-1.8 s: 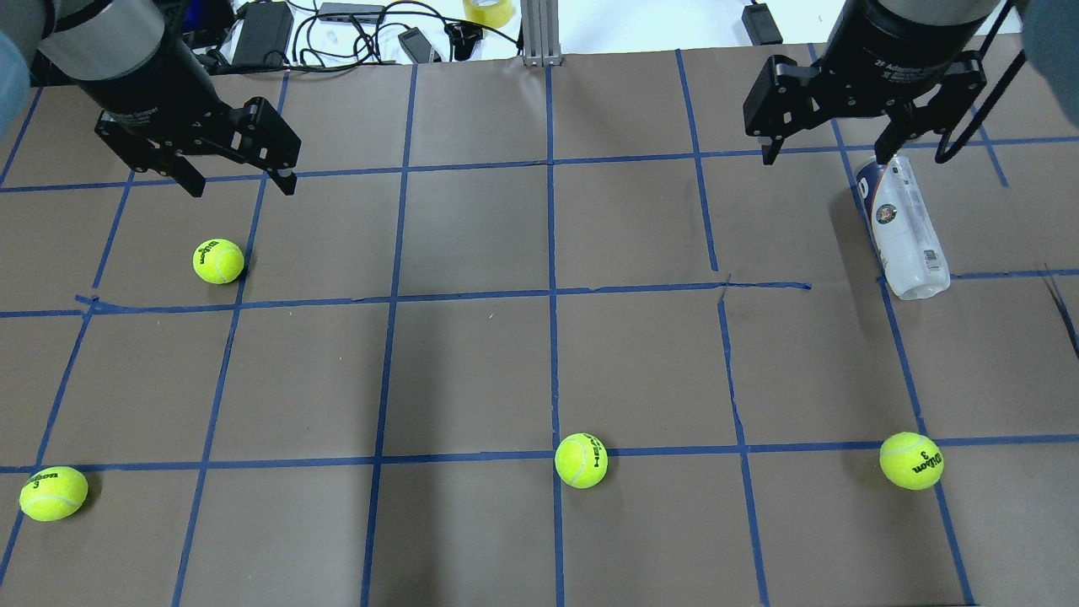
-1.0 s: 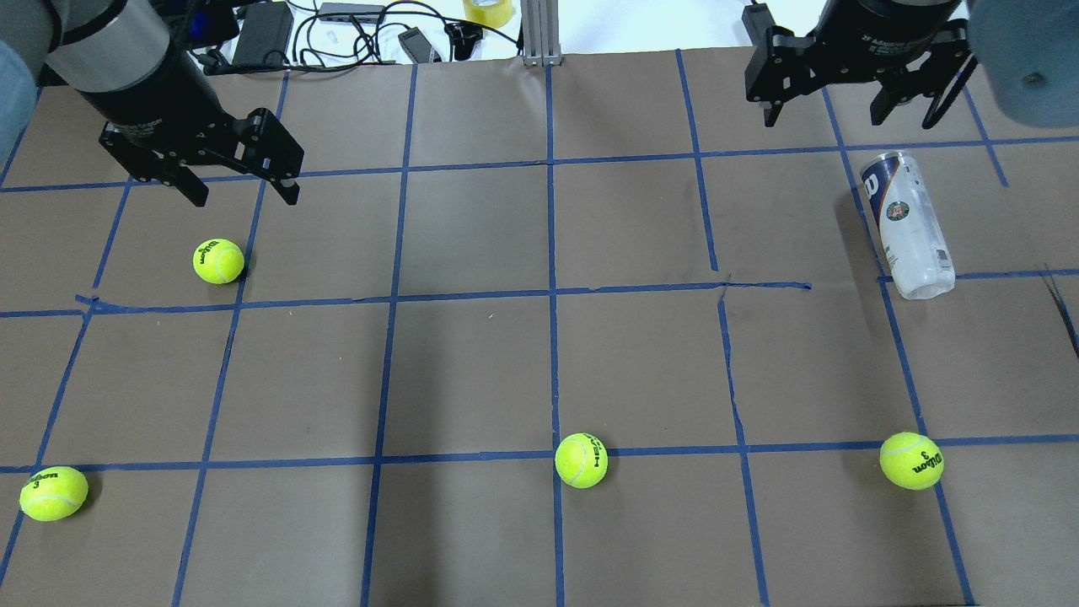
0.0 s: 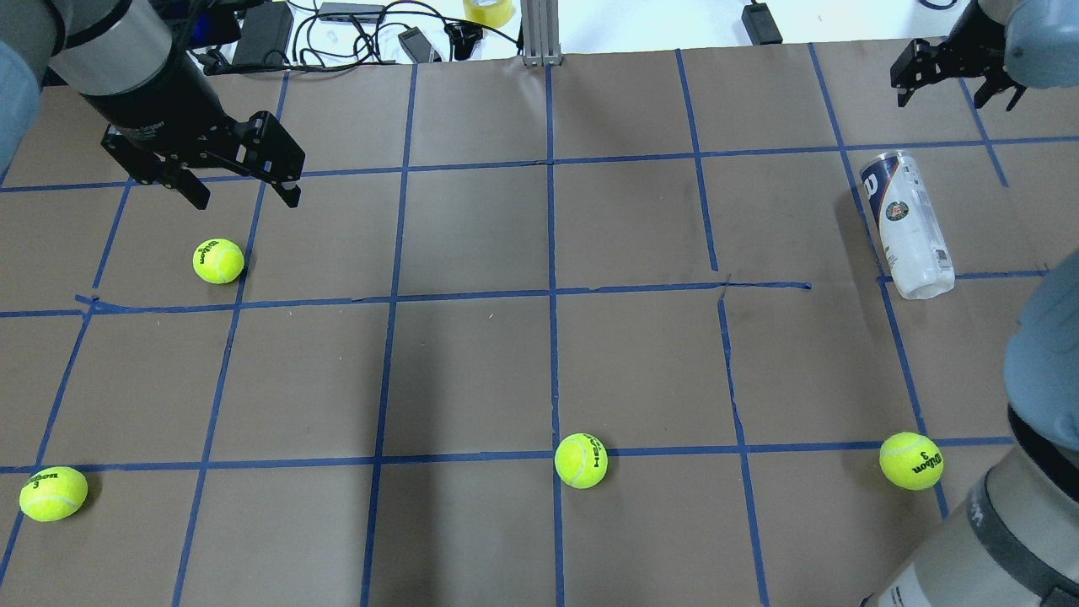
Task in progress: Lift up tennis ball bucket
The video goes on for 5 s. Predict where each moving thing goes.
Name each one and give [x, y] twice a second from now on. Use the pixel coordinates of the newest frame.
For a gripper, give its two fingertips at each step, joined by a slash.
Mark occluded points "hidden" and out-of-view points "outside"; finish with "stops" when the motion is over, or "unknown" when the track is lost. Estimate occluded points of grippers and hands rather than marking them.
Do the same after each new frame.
white and blue tennis ball can: [907, 224] [907, 224] [907, 224] [910, 228] [908, 230] [906, 231] [911, 231] [913, 228] [877, 204] [782, 187] [654, 199]
robot's left gripper: [209, 203]/[293, 200] [209, 202]/[292, 200] [197, 200]/[282, 199] [188, 196]/[274, 196] [188, 197]/[274, 197] [188, 197]/[274, 198] [187, 197]/[273, 197] [186, 197]/[272, 197] [185, 197]/[271, 197] [175, 191]/[262, 191] [137, 183]/[225, 184]
robot's right gripper: [904, 98]/[974, 100] [864, 130]/[921, 132] [858, 149]/[914, 148] [855, 163]/[910, 163] [863, 154]/[920, 153] [858, 173]/[915, 173] [864, 182]/[921, 179] [866, 183]/[915, 181] [837, 140]/[887, 135] [705, 145]/[750, 121] [564, 187]/[588, 142]

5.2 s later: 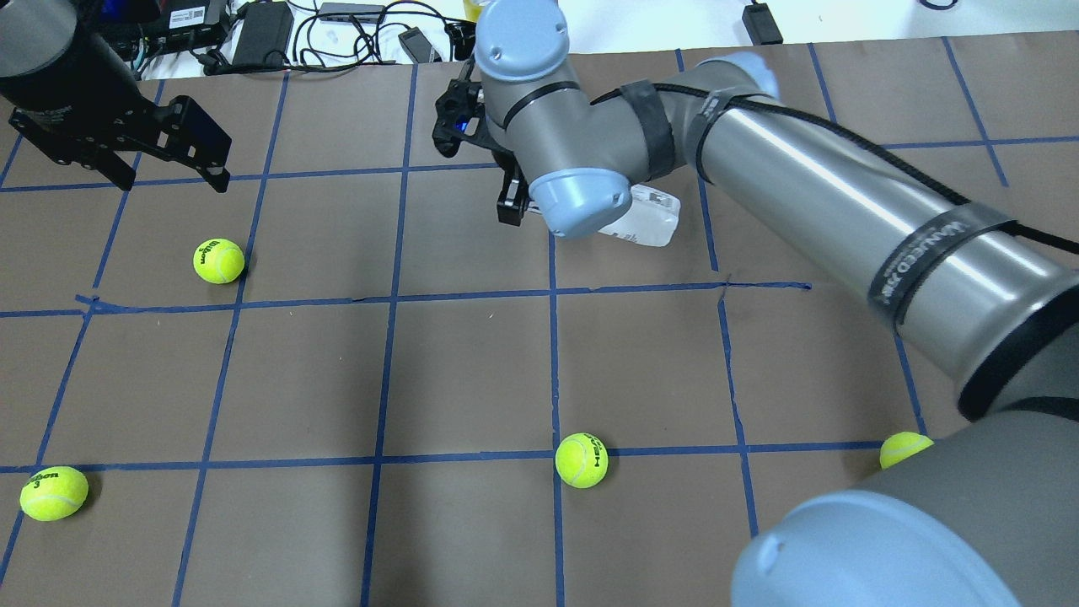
white and blue tennis ball can: [602, 206] [551, 232] [532, 250] [524, 258] stops
robot's left gripper: [134, 183]/[222, 184] [132, 183]/[220, 183] [132, 183]/[220, 183] [134, 185]/[221, 185] [143, 198]/[228, 196] [139, 216]/[218, 206] [230, 208]/[291, 186] [333, 213]/[381, 184] [402, 241]/[447, 212] [435, 262]/[479, 236] [452, 265]/[494, 240]
robot's right gripper: [519, 211]/[533, 163] [476, 252]/[480, 204] [460, 277]/[461, 230] [466, 281]/[466, 225] [531, 215]/[542, 159] [644, 166]/[685, 118] [698, 145]/[770, 109] [756, 121]/[845, 107] [767, 115]/[861, 115] [780, 129]/[878, 131] [780, 126]/[879, 130]

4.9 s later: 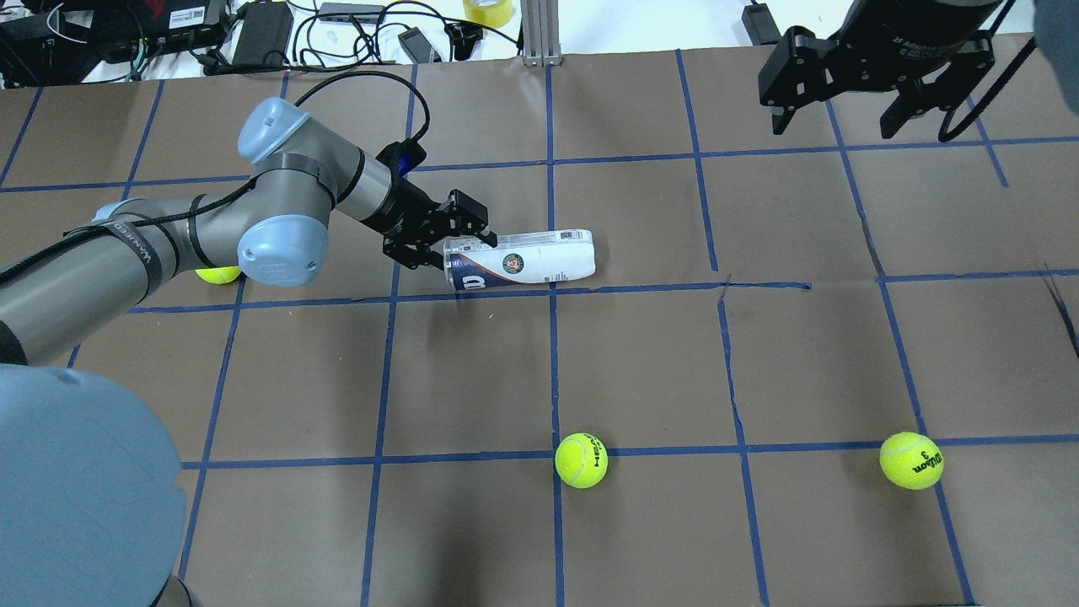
white and blue tennis ball can: [519, 260] [541, 247] [544, 244] [545, 241] [545, 241] [545, 241] [545, 241] [549, 244] [546, 231] [474, 179] [437, 149]
robot's left gripper: [450, 266]/[493, 241] [478, 240]/[493, 227] [450, 125]/[450, 124] [430, 132]/[439, 124] [428, 197]/[470, 163] [452, 211]/[494, 184] [478, 222]/[521, 200] [500, 238]/[533, 220] [508, 200]/[515, 194] [463, 129]/[466, 127] [416, 88]/[420, 86]
robot's right gripper: [780, 125]/[879, 129] [753, 129]/[852, 129] [740, 128]/[837, 126] [740, 133]/[835, 131] [739, 136]/[834, 134] [740, 139]/[835, 136] [739, 141]/[834, 139] [739, 143]/[834, 141] [739, 143]/[834, 142] [737, 151]/[832, 150] [737, 153]/[831, 152]

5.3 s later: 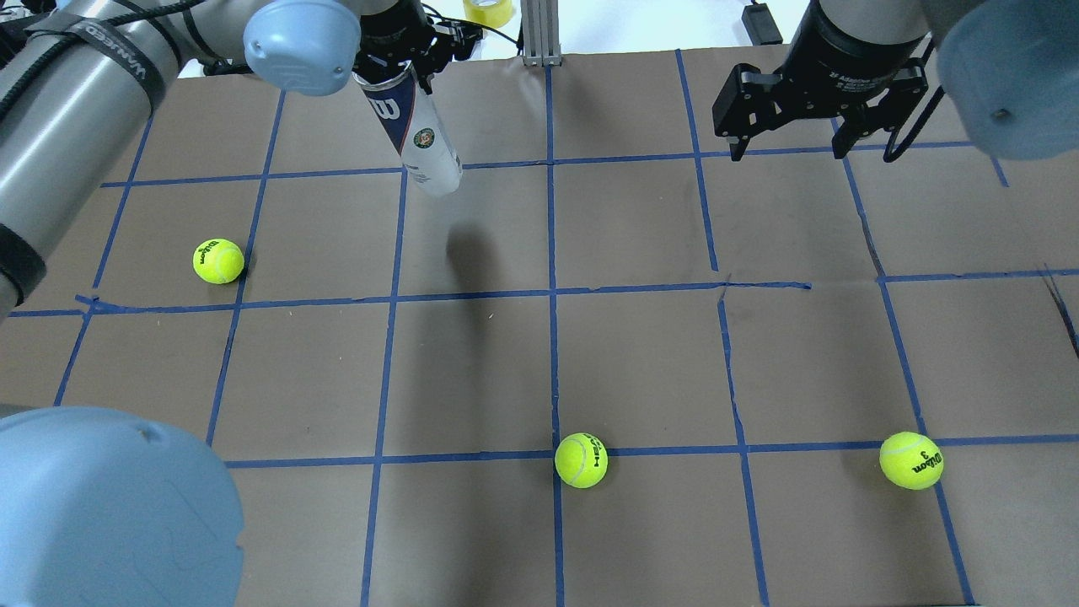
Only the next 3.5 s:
white and blue tennis ball can: [411, 128] [433, 153] [454, 175] stops
robot's left gripper: [435, 99]/[439, 98] [461, 134]/[464, 133] [464, 145]/[479, 143] [437, 127]/[499, 116] [356, 77]/[435, 63] [221, 113]/[306, 103] [208, 166]/[294, 159] [218, 180]/[303, 169]

